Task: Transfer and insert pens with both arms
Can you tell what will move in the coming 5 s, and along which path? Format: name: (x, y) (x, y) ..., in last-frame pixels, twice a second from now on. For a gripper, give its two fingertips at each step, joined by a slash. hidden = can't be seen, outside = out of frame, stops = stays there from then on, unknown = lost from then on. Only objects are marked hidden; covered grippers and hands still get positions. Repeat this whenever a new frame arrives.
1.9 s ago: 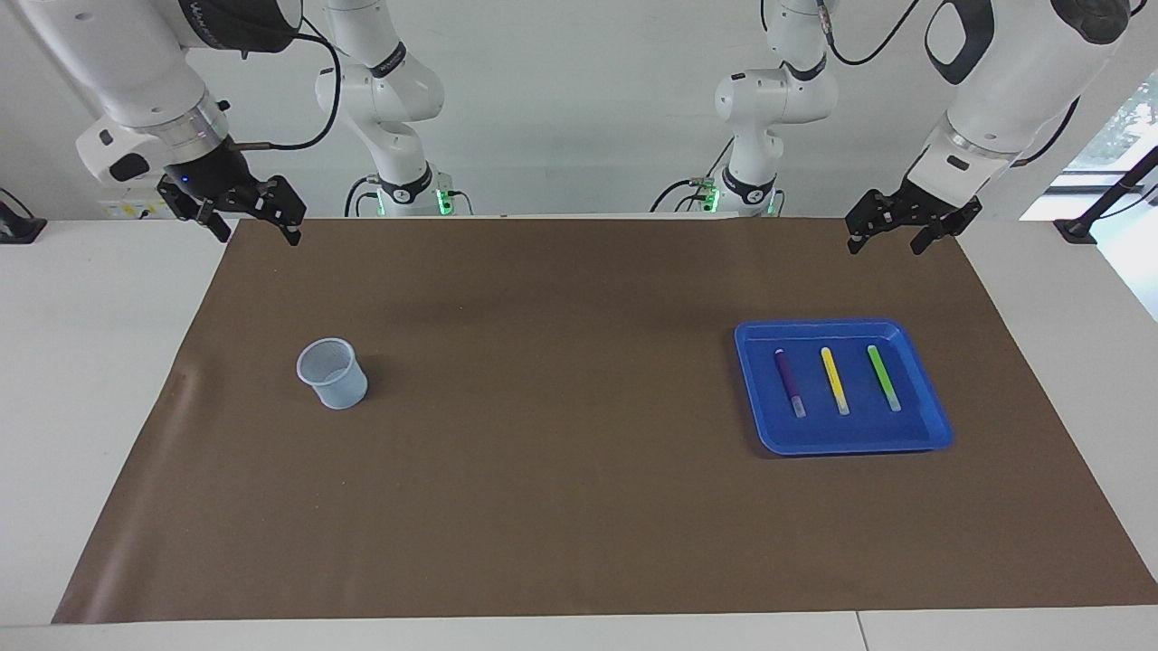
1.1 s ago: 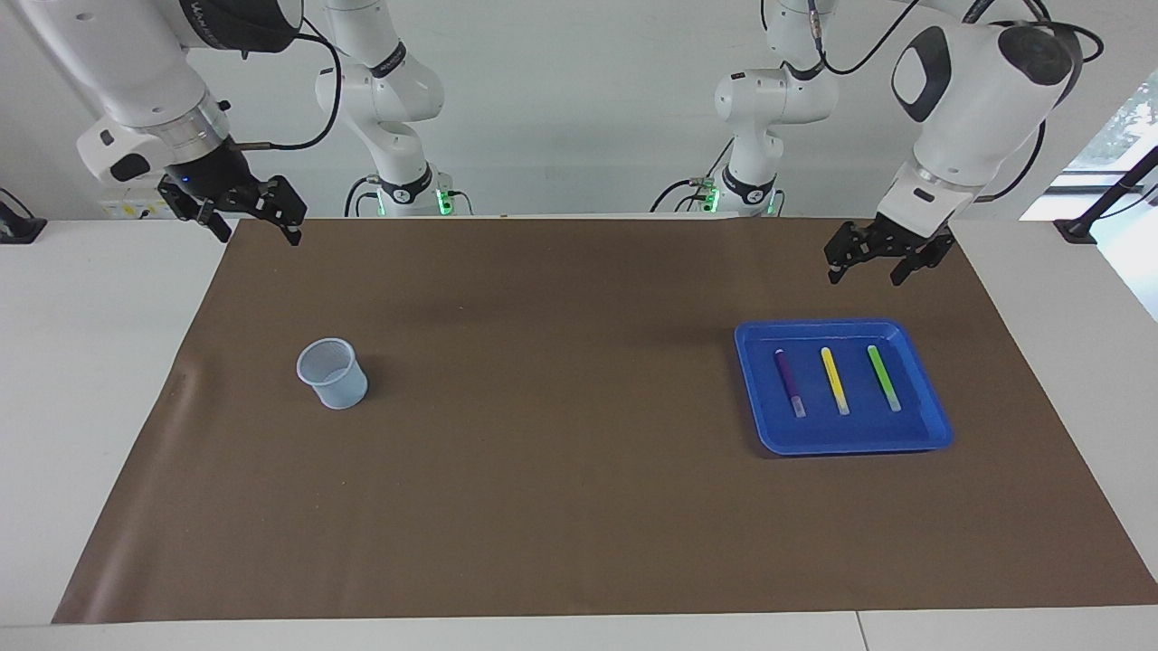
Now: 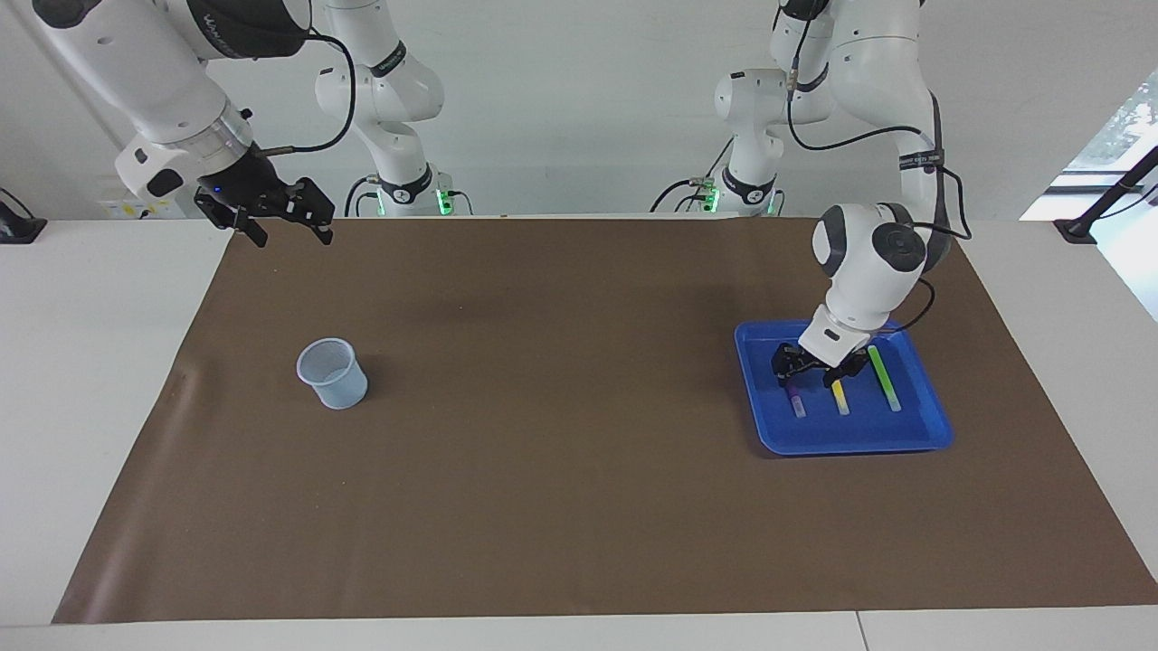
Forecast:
purple pen: (789, 382) (794, 383) (799, 380) (765, 347) (682, 335) (599, 328) (555, 313) (539, 305) stops
robot's left gripper: (782, 384)/(824, 385) (788, 396)/(813, 396) (798, 394)/(807, 393) (784, 360)/(792, 356) (691, 349)/(695, 343) (609, 342)/(611, 335) (562, 326)/(563, 320) (546, 317)/(548, 310) stops
robot's right gripper: (267, 242)/(327, 240) (289, 242)/(346, 235) (306, 241)/(360, 232) (327, 241)/(375, 229) (365, 243)/(399, 226) (448, 270)/(473, 254) (495, 289)/(517, 278) (505, 295)/(523, 287) (508, 295)/(524, 289) stops

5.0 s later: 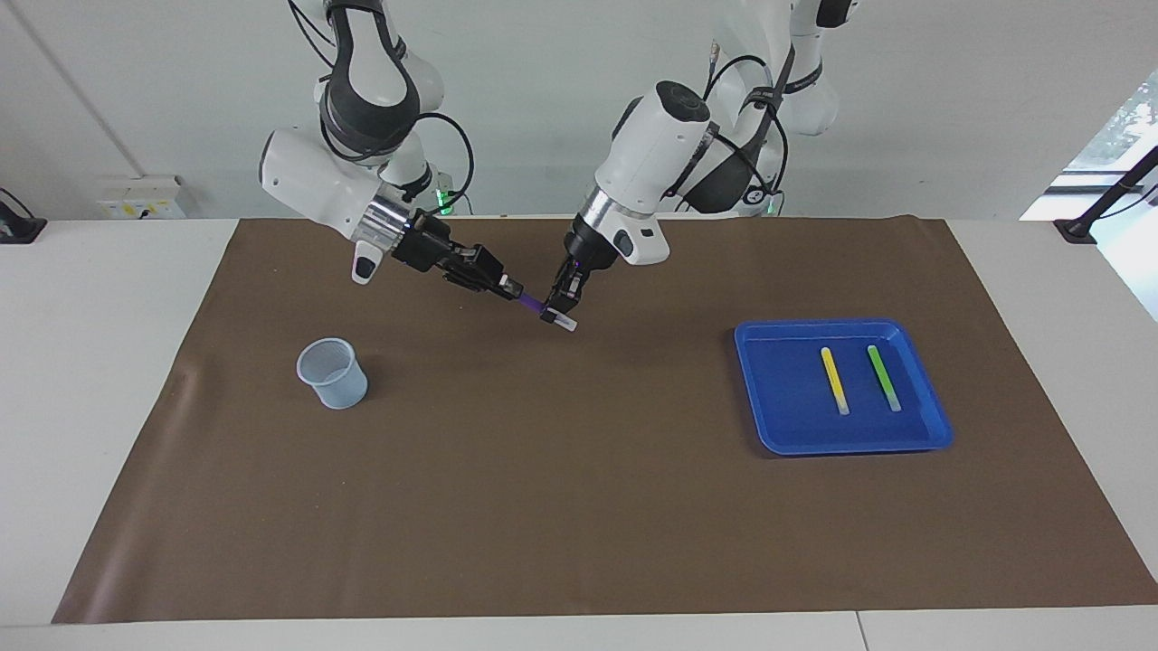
purple pen: (537, 306) (486, 302) (340, 316) (323, 331) (317, 348) (325, 369) (337, 369) stops
yellow pen: (834, 380) (834, 380) (834, 380) (834, 380) (834, 380) (831, 380) (831, 380) (809, 355) (724, 337) (646, 325) (605, 318)
robot's left gripper: (546, 320)/(548, 313) (577, 336)/(606, 311) (656, 357)/(701, 345) (762, 365)/(811, 368) (810, 373)/(857, 380) (826, 385)/(837, 386) (827, 385)/(835, 386) (808, 361)/(815, 359) (724, 342)/(729, 338) (652, 333)/(654, 328) (610, 325)/(611, 320)
robot's right gripper: (516, 295)/(521, 293) (473, 293)/(480, 290) (317, 307)/(329, 301) (298, 333)/(310, 328) (304, 344)/(316, 339) (304, 353)/(324, 345) (312, 340)/(366, 313) (421, 309)/(468, 289) (489, 298)/(523, 286) (539, 295)/(566, 286) (551, 289)/(578, 280)

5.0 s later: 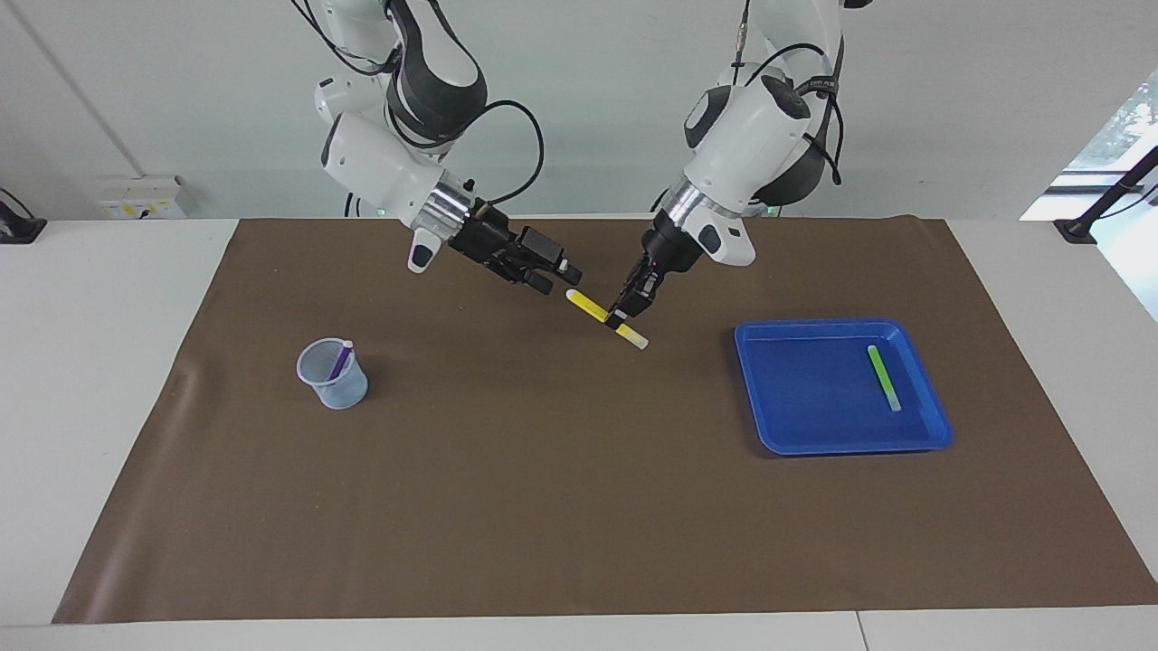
yellow pen: (606, 318) (593, 312) (595, 313) (595, 313) (519, 302) (399, 300) (315, 320) (311, 339) (318, 363) stops
green pen: (883, 378) (883, 378) (883, 378) (883, 378) (883, 378) (883, 378) (883, 378) (883, 378) (884, 378) (874, 375) (844, 356)
robot's left gripper: (611, 326)/(612, 320) (595, 319)/(597, 313) (599, 321)/(601, 315) (600, 322)/(602, 316) (613, 326)/(634, 304) (711, 349)/(746, 332) (814, 352)/(857, 346) (861, 381)/(908, 378) (864, 390)/(908, 387) (874, 387)/(884, 387) (847, 369)/(854, 367)
robot's right gripper: (551, 289)/(578, 280) (561, 288)/(580, 281) (567, 290)/(577, 286) (571, 288)/(576, 286) (544, 284)/(550, 282) (363, 278)/(373, 274) (289, 299)/(300, 294) (287, 320)/(298, 315) (275, 322)/(305, 310) (331, 306)/(377, 275) (411, 281)/(449, 261)

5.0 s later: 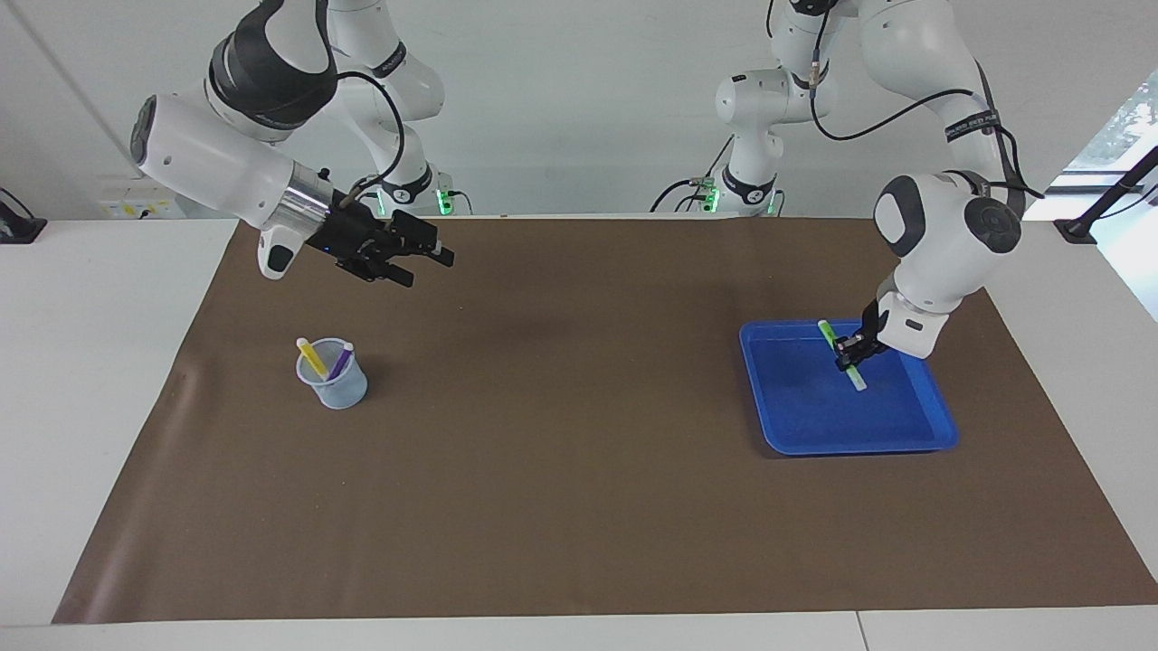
green pen: (841, 354) (715, 341) (619, 333) (577, 323) (561, 317) (563, 318) (549, 315) (432, 304) (344, 321) (324, 342) (327, 358)
robot's left gripper: (841, 368)/(848, 365) (725, 354)/(730, 348) (627, 345)/(627, 338) (582, 335)/(583, 329) (569, 329)/(570, 323) (571, 331)/(572, 324) (567, 330)/(578, 310) (625, 333)/(658, 309) (725, 329)/(768, 317) (820, 291)/(870, 288) (860, 249)/(916, 246)
robot's right gripper: (414, 281)/(451, 262) (458, 291)/(483, 275) (513, 298)/(538, 284) (532, 299)/(552, 290) (535, 303)/(550, 297) (540, 305)/(545, 303) (540, 301)/(546, 299) (427, 285)/(436, 281) (312, 311)/(324, 306) (293, 328)/(305, 322) (287, 334)/(319, 318)

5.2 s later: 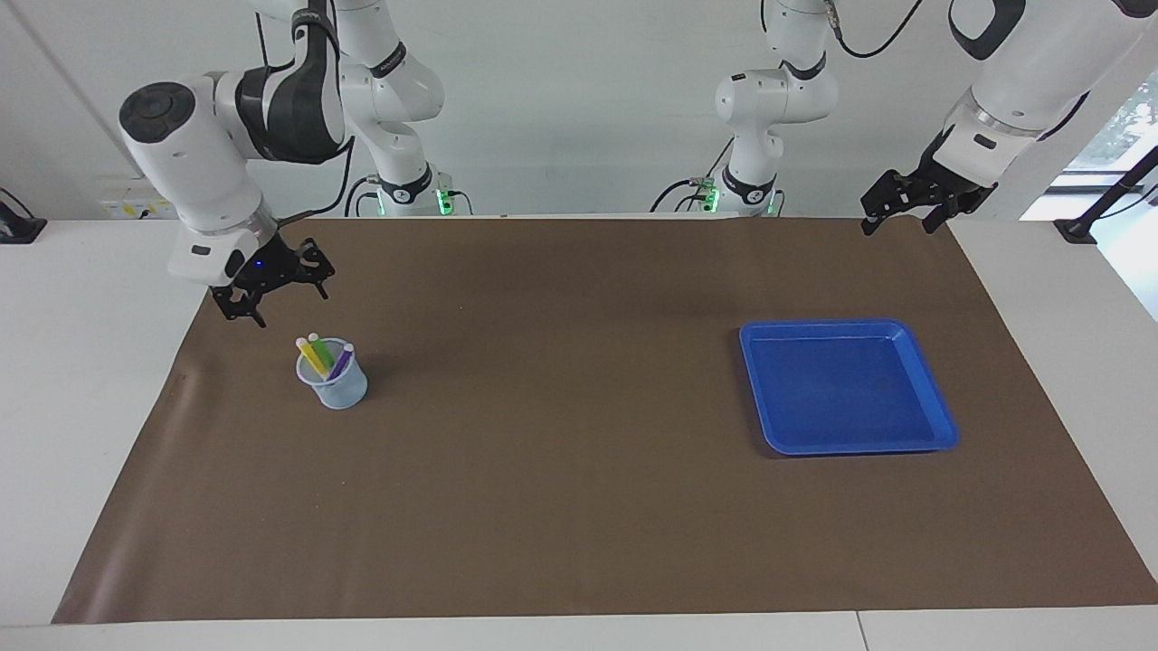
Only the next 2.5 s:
robot's right gripper: (266, 322)/(321, 298) (234, 238)/(303, 226) (236, 238)/(305, 229) (234, 239)/(302, 230) stops

